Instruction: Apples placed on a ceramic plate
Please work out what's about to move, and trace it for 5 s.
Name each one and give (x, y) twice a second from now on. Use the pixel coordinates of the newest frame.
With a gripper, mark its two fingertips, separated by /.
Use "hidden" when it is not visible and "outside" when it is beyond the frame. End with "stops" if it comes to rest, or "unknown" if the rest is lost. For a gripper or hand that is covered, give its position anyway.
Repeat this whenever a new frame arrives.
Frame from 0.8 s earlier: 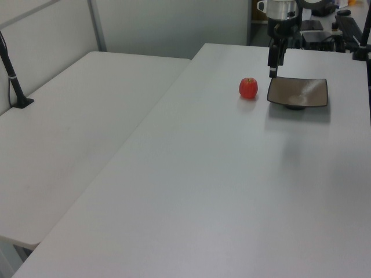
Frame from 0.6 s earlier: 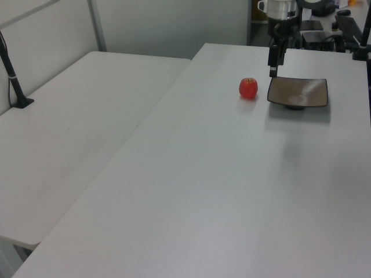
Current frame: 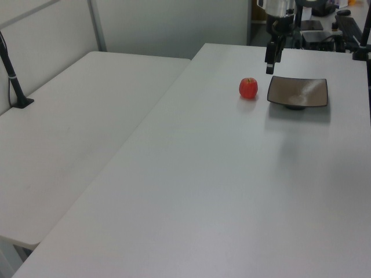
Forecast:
red apple: (248, 88) (248, 88) (248, 88) (248, 88) (248, 88) (248, 88) (248, 88) (248, 85) (248, 69) (271, 61) (290, 84)
gripper: (276, 62)/(269, 73) (264, 55)/(255, 65) (263, 53)/(251, 63) (262, 65)/(251, 77) (261, 68)/(251, 79) (259, 72)/(248, 83) (257, 77)/(246, 88) (254, 80)/(246, 88) (254, 63)/(245, 70) (276, 54)/(269, 62) (293, 76)/(288, 84)

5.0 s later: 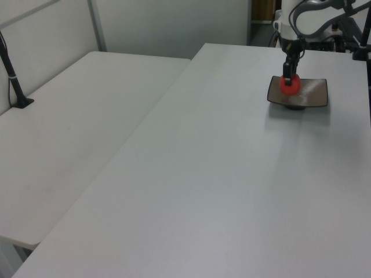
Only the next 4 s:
red apple: (290, 85) (294, 93) (298, 93) stops
gripper: (293, 77)/(289, 86) (297, 78)/(291, 90) (293, 70)/(286, 83) (282, 54)/(271, 64) (278, 63)/(268, 74) (275, 69)/(267, 80) stops

